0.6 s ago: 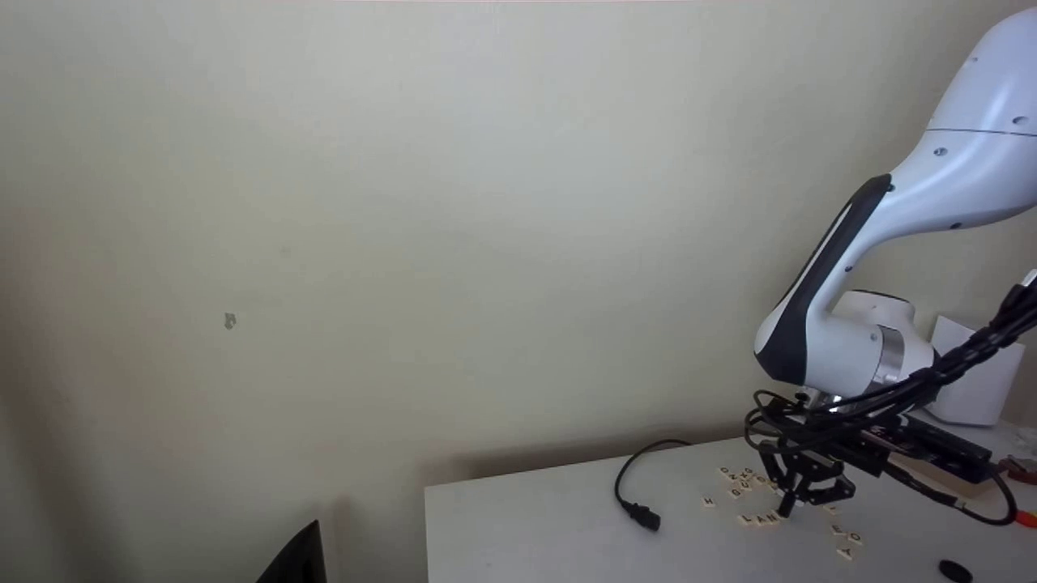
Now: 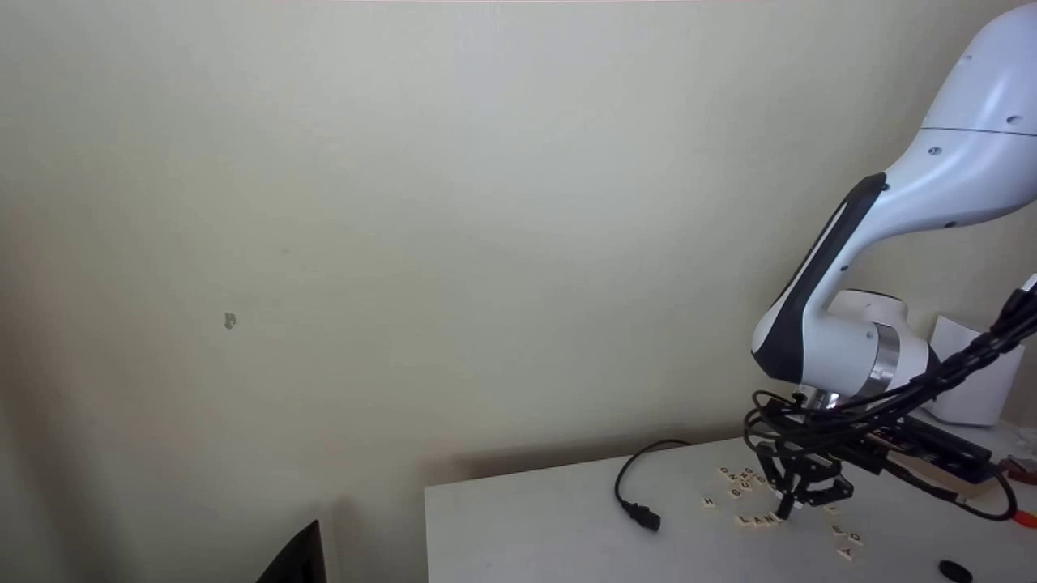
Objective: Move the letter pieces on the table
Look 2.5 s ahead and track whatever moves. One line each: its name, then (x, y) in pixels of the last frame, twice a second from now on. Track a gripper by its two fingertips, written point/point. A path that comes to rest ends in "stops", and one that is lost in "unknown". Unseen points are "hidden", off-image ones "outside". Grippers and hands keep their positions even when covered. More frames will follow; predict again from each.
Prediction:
gripper: (784, 516)/(783, 515) (790, 509)/(790, 509) (781, 494)/(780, 494) (772, 489)/(772, 488) (771, 491)/(770, 491) (786, 491)/(754, 487)

